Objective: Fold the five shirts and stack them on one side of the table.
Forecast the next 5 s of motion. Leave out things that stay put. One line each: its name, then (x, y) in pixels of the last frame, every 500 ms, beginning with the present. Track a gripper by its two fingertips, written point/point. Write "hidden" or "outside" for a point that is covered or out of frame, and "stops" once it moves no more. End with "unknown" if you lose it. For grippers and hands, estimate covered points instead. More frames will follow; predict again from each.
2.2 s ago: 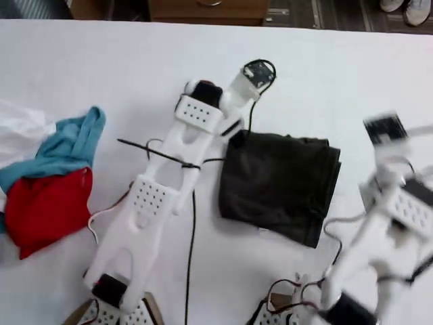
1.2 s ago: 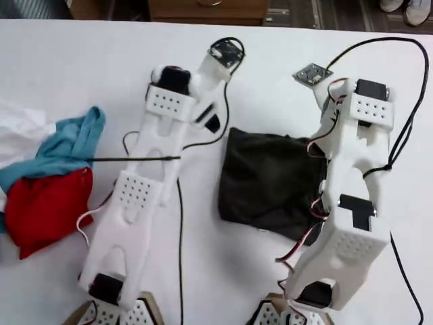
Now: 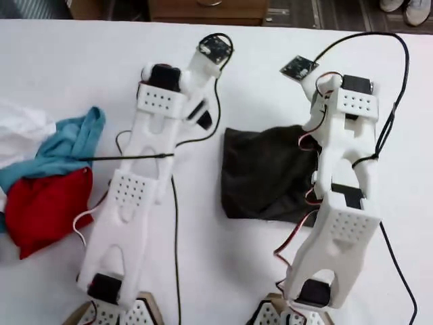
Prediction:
left gripper: (208, 129)/(204, 129) (208, 129)/(204, 129) (208, 129)/(204, 129) (182, 109)/(178, 109) (136, 97)/(131, 97) (91, 98)/(86, 100) (94, 103)/(90, 104) (95, 105)/(90, 107) (119, 115)/(115, 116) (149, 127)/(145, 128) (179, 139)/(175, 139)
right gripper: (318, 140)/(323, 144) (319, 131)/(325, 135) (315, 143)/(322, 146) (319, 148)/(331, 155) (319, 163)/(335, 172) (314, 184)/(332, 192) (311, 195)/(331, 200) (314, 215)/(334, 217) (314, 202)/(333, 206) (313, 182)/(331, 189) (312, 161)/(329, 171)

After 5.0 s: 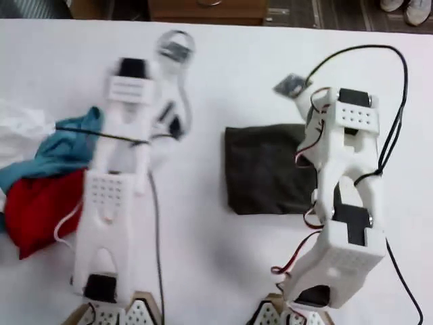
dark olive folded shirt: (281, 169) (281, 169) (281, 169) (281, 169) (281, 169) (281, 169) (281, 168) (284, 163) (299, 161) (306, 161) (306, 163)
left gripper: (179, 139)/(175, 139) (167, 138)/(163, 138) (157, 137)/(153, 137) (156, 137)/(152, 137) (151, 137)/(147, 137) (150, 137)/(145, 137) stops
right gripper: (312, 161)/(329, 171) (306, 190)/(326, 196) (301, 213)/(322, 216) (298, 209)/(321, 214) (297, 208)/(319, 212) (296, 209)/(314, 213) (296, 203)/(302, 205) (301, 189)/(305, 191) (326, 186)/(330, 189) (333, 185)/(338, 188) (328, 186)/(333, 189)

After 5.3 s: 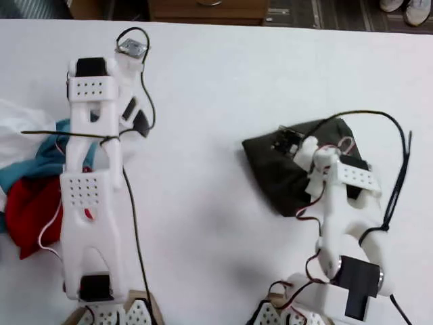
dark olive folded shirt: (306, 165) (320, 161) (309, 161) (307, 162) (308, 166) (309, 167) (308, 167) (307, 167) (305, 167) (303, 166) (313, 174)
left gripper: (147, 137)/(143, 137) (147, 137)/(143, 137) (148, 145)/(144, 145) (198, 162)/(194, 162) (217, 153)/(204, 154) (249, 149)/(230, 153) (269, 148)/(248, 154) (268, 153)/(249, 158) (267, 158)/(250, 161) (263, 158)/(255, 159) (277, 162)/(272, 161)
right gripper: (325, 186)/(330, 189) (357, 180)/(362, 183) (334, 184)/(338, 187) (331, 187)/(338, 192) (355, 194)/(366, 202) (356, 193)/(370, 203) (352, 193)/(366, 204) (347, 196)/(361, 206) (341, 199)/(355, 208) (343, 195)/(350, 200) (363, 199)/(368, 203)

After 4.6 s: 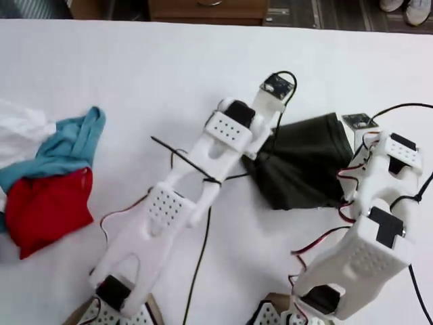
dark olive folded shirt: (302, 165) (316, 177) (339, 192) (328, 183) (310, 164) (308, 167) (310, 167) stops
left gripper: (262, 158)/(256, 158) (281, 163)/(276, 162) (297, 177)/(293, 175) (283, 166)/(279, 164) (266, 149)/(260, 147) (264, 151)/(252, 153) (245, 130)/(233, 133) (197, 118)/(192, 118) (185, 115)/(181, 115) stops
right gripper: (344, 194)/(349, 198) (368, 200)/(372, 204) (400, 211)/(404, 215) (384, 199)/(388, 204) (357, 176)/(362, 181) (354, 174)/(361, 180) (355, 166)/(368, 176) (336, 146)/(351, 157) (343, 142)/(359, 153) (341, 144)/(354, 153) (343, 140)/(350, 144)

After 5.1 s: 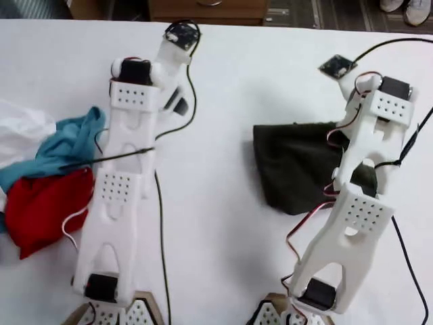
left gripper: (185, 115)/(180, 115) (185, 115)/(180, 115) (185, 115)/(180, 115) (181, 114)/(176, 114) (170, 112)/(166, 112) stops
right gripper: (343, 139)/(349, 143) (338, 130)/(344, 135) (339, 127)/(352, 135) (305, 116)/(324, 118) (310, 119)/(329, 121) (327, 129)/(344, 135) (313, 140)/(333, 143) (302, 137)/(321, 137) (299, 131)/(311, 130) (299, 131)/(305, 130) (298, 131)/(303, 130)

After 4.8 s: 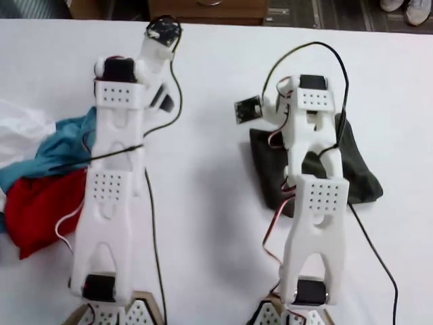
dark olive folded shirt: (312, 166) (312, 167) (325, 165) (348, 160) (373, 156) (381, 161) (382, 161) (382, 162) (382, 162) (382, 162) (387, 156)
right gripper: (298, 131)/(303, 130) (298, 131)/(303, 130) (317, 133)/(322, 133) (350, 133)/(355, 136) (392, 132)/(396, 136) (400, 141)/(404, 146) (400, 152)/(407, 159) (408, 162)/(417, 171) (424, 169)/(432, 179) (421, 175)/(429, 185) (423, 171)/(429, 177)

